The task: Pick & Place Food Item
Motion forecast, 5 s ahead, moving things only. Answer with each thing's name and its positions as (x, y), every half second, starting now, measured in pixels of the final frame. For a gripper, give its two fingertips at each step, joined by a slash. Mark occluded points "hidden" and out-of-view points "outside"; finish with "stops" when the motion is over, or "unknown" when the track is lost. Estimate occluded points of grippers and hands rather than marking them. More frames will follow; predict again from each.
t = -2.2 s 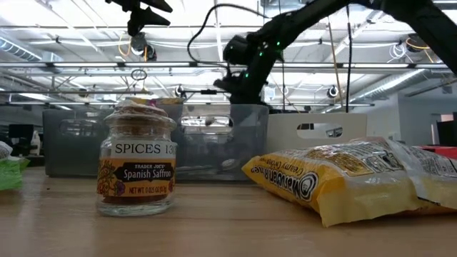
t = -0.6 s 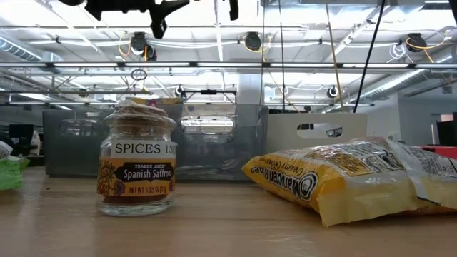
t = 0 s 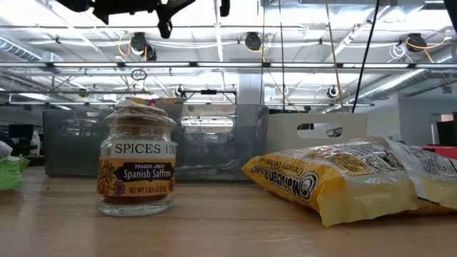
robot's left gripper: outside outside outside outside outside outside outside outside outside (196, 1)/outside (198, 2)/outside

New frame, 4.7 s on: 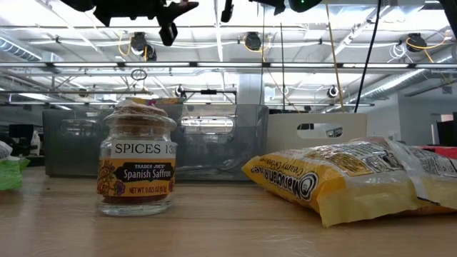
robot's left gripper: (197, 1)/outside (198, 1)/outside (196, 14)/(197, 2) (194, 23)/(201, 18) (185, 1)/(192, 5) (190, 7)/(196, 14) (186, 6)/(191, 15) (182, 3)/(187, 13) (180, 5)/(183, 9) (178, 5)/(179, 5) (178, 5)/(178, 6)

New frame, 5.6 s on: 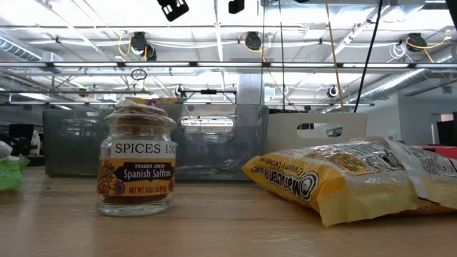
robot's left gripper: (179, 5)/(179, 5) outside outside outside outside outside outside/(182, 1) outside/(181, 8) outside/(178, 2) outside/(182, 2) outside

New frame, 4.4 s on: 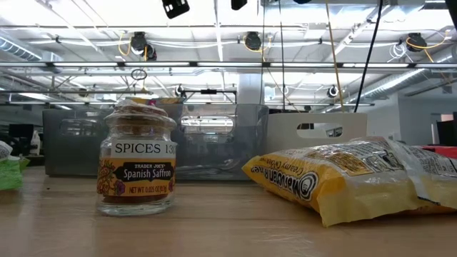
robot's left gripper: outside/(181, 3) outside/(180, 1) outside outside outside outside outside outside outside outside outside

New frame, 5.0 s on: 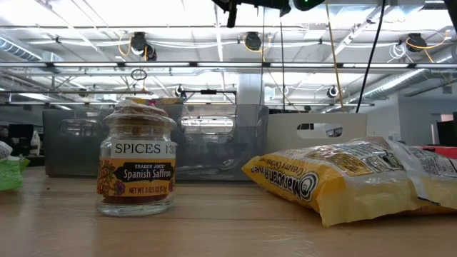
robot's left gripper: outside outside outside outside outside outside outside outside outside (241, 1)/outside (239, 17)/outside
robot's right gripper: outside outside (253, 6)/(256, 21) outside outside outside outside/(258, 8) outside/(256, 11) (257, 8)/(257, 8) stops

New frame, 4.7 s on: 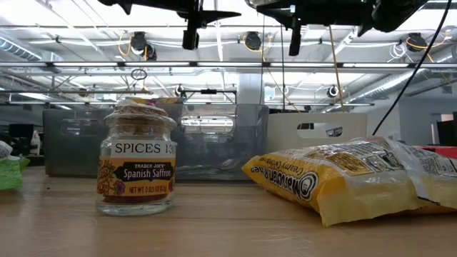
metal spoon with red handle: (240, 0) (238, 4) (237, 9) (240, 13) (241, 16) (239, 21) (238, 19) (218, 14) (196, 10) (200, 11) (205, 15)
robot's left gripper: (239, 12)/outside (239, 16)/outside (242, 21)/(251, 8) (240, 23)/(250, 17) (240, 25)/(246, 22) (242, 26)/(243, 25) (244, 25)/(245, 25) (222, 19)/(223, 19) (187, 1)/(187, 1) outside (217, 18)/(218, 17)
robot's right gripper: (257, 10)/(257, 10) (257, 14)/(257, 14) (260, 22)/(260, 22) (260, 25)/(260, 25) (261, 25)/(261, 25) (261, 25)/(261, 25) (260, 16)/(260, 21) outside/(261, 16) outside/(267, 12) (276, 7)/(274, 24) (275, 12)/(274, 28)

